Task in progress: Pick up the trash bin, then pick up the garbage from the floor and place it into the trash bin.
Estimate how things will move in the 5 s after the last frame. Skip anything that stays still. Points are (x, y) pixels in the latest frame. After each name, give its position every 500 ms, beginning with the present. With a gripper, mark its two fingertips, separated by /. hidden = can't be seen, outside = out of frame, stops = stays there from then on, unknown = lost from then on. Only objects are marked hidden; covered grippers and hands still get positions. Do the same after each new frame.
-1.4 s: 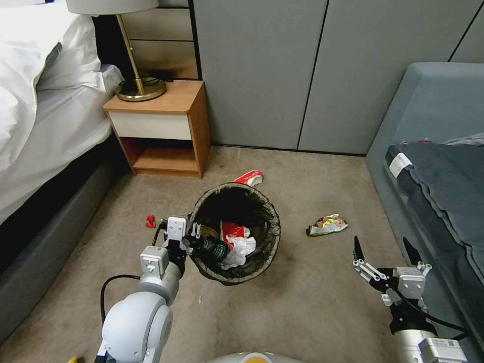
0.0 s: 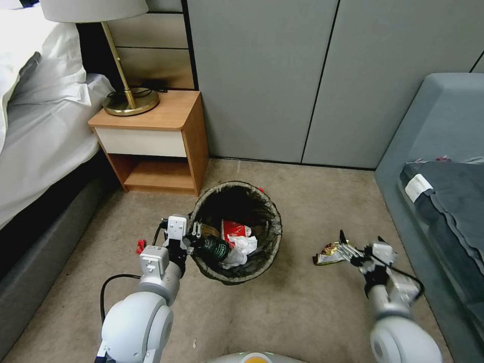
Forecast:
round trash bin with black liner: (235, 233) (237, 233) (239, 234) (240, 235) (240, 235) (240, 236) (240, 236) (241, 236) (241, 236) (243, 236) (245, 236)
yellow foil snack wrapper: (335, 253) (335, 253) (335, 253) (336, 253) (338, 253) (341, 253) (344, 241) (347, 221) (351, 200) (307, 208) (261, 222)
robot's left gripper: (197, 209)/(199, 209) (200, 208)/(202, 208) (202, 209)/(204, 209) (204, 210)/(206, 210) (205, 211)/(207, 212) (205, 211)/(207, 211) (206, 212)/(207, 212) (206, 211)/(208, 211) (206, 211)/(208, 211) (209, 212)/(210, 212) (211, 211)/(212, 211)
robot's right gripper: (377, 237)/(341, 231) (356, 238)/(327, 227) (357, 246)/(330, 234) (350, 253)/(325, 241) (348, 262)/(323, 251) (346, 264)/(324, 253) (341, 261)/(331, 255) (342, 248)/(342, 248) (350, 209)/(350, 209) (297, 195)/(297, 195) (258, 232)/(258, 232)

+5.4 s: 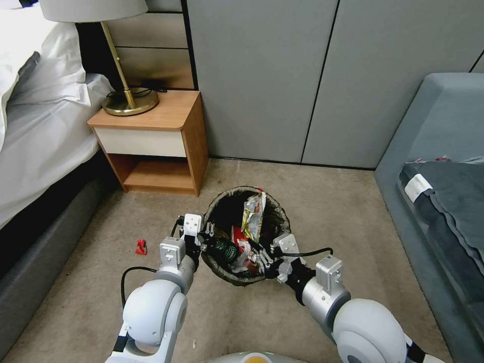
round trash bin with black liner: (245, 236) (244, 236) (240, 237) (236, 238) (230, 239) (224, 240) (220, 242) stops
yellow foil snack wrapper: (253, 227) (251, 223) (245, 230) (240, 235) (235, 236) (230, 237) stops
crushed red and white paper cup: (251, 197) (251, 197) (251, 197) (253, 197) (259, 198) (265, 199) (283, 200) (298, 203) (303, 211) (306, 223) (307, 230)
robot's left gripper: (210, 211)/(212, 212) (209, 211)/(211, 211) (206, 211)/(208, 211) (200, 212)/(201, 212) (191, 217)/(193, 217) (186, 215)/(188, 215) (183, 218)/(185, 218) stops
robot's right gripper: (256, 238)/(251, 240) (268, 221)/(246, 232) (284, 202)/(251, 215) (303, 179)/(266, 187) (363, 200)/(319, 205) (380, 213)/(336, 216) (377, 216)/(335, 218) (379, 219)/(338, 218) (378, 221)/(337, 220) (375, 223)/(334, 222) (366, 227)/(329, 224)

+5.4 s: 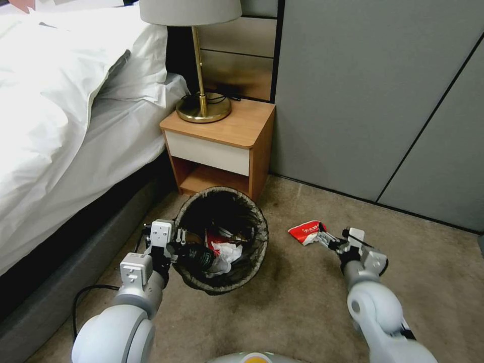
round trash bin with black liner: (221, 240) (221, 241) (222, 242) (223, 244) (223, 245) (224, 245) (224, 245) (224, 247) (223, 249) (222, 251) (221, 253)
crushed red and white paper cup: (308, 232) (308, 232) (308, 232) (307, 232) (305, 231) (310, 229) (316, 228) (316, 206) (294, 198) (260, 207) (226, 216)
robot's left gripper: (181, 215)/(183, 215) (181, 215)/(183, 215) (182, 216)/(184, 216) (183, 218)/(185, 218) (184, 218)/(185, 218) (184, 218)/(186, 218) (185, 218)/(187, 218) (187, 219)/(189, 220) (184, 224)/(185, 224) stops
robot's right gripper: (351, 232)/(321, 224) (338, 231)/(316, 216) (332, 237)/(311, 222) (323, 241)/(303, 226) (313, 240)/(298, 228) (311, 236)/(306, 232) (312, 234)/(312, 234) (324, 209)/(324, 208) (309, 183)/(309, 183) (277, 185)/(277, 185) (228, 219)/(228, 219)

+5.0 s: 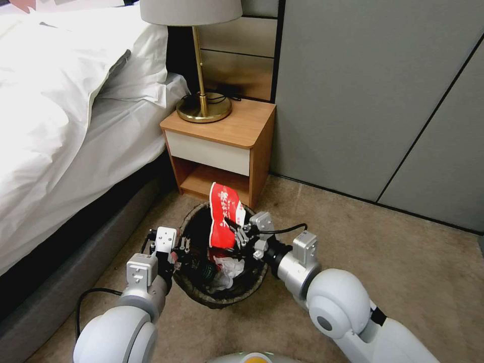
round trash bin with black liner: (221, 253) (222, 253) (222, 253) (221, 251) (215, 249) (211, 251) (207, 253) (203, 255) (198, 256) stops
crushed red and white paper cup: (226, 216) (230, 222) (216, 243) (215, 242) (210, 240) (206, 242) (202, 244) (198, 246) (193, 247) (190, 248) (189, 249)
small red wrapper: (173, 258) hidden hidden hidden hidden hidden hidden hidden hidden hidden (279, 251)
robot's left gripper: (185, 225)/(187, 225) (187, 225)/(188, 226) (186, 225)/(188, 225) (184, 224)/(186, 224) (177, 222)/(179, 222) (175, 222)/(177, 222) (168, 226)/(170, 227) (163, 229)/(165, 229) (161, 230)/(163, 230) (156, 231)/(158, 231) (156, 231)/(158, 231)
robot's right gripper: (228, 219)/(228, 219) (237, 222)/(226, 227) (245, 219)/(215, 237) (292, 194)/(257, 206) (365, 184)/(324, 191) (373, 203)/(330, 209) (375, 210)/(332, 214) (370, 207)/(329, 211) (367, 213)/(326, 216) (366, 215)/(325, 218) (364, 217)/(324, 219)

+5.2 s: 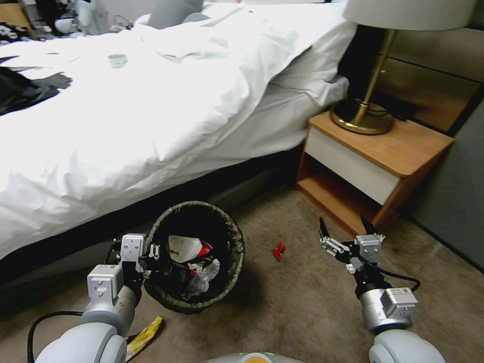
small red wrapper: (279, 251) (287, 252) (291, 253) (291, 253) (291, 253) (291, 253) (291, 253) (291, 253) (290, 252) (290, 247) (291, 206)
robot's right gripper: (361, 217)/(322, 219) (349, 223)/(313, 225) (329, 238)/(301, 236) (317, 249)/(291, 248) (307, 243)/(283, 244) (304, 248)/(281, 249) (302, 249)/(279, 250) (298, 249)/(280, 250) (292, 250)/(286, 250) (290, 245)/(290, 245) (298, 197)/(298, 197)

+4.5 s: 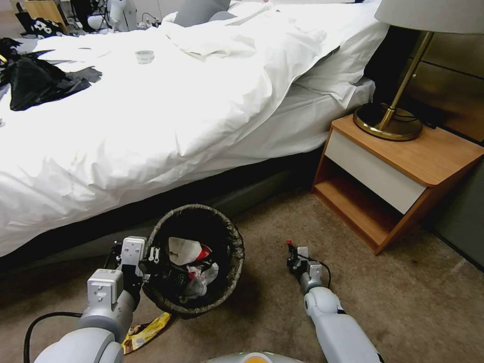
round trash bin with black liner: (194, 261) (196, 262) (199, 264) (202, 265) (203, 265) (203, 265) (202, 264) stops
crushed red and white paper cup: (188, 251) (191, 252) (194, 254) (197, 255) (198, 255) (199, 255) (197, 254) (196, 254) stops
small red wrapper: (290, 247) (291, 206) (255, 197) (218, 220) (216, 240) (214, 256) (215, 258) (214, 260) stops
robot's left gripper: (155, 234)/(156, 234) (158, 236)/(160, 236) (160, 236)/(162, 237) (163, 237)/(166, 237) (165, 237)/(167, 238) (165, 238)/(167, 238) (164, 237)/(166, 237) (161, 237)/(163, 237) stops
robot's right gripper: (290, 245)/(290, 245) (298, 197)/(298, 197) (260, 185)/(260, 185) (209, 223)/(209, 224) (205, 231)/(199, 236) (213, 226)/(190, 247) (240, 200)/(207, 224) (333, 170)/(295, 181) (371, 206)/(330, 211) (364, 210)/(324, 214) (360, 209)/(321, 212)

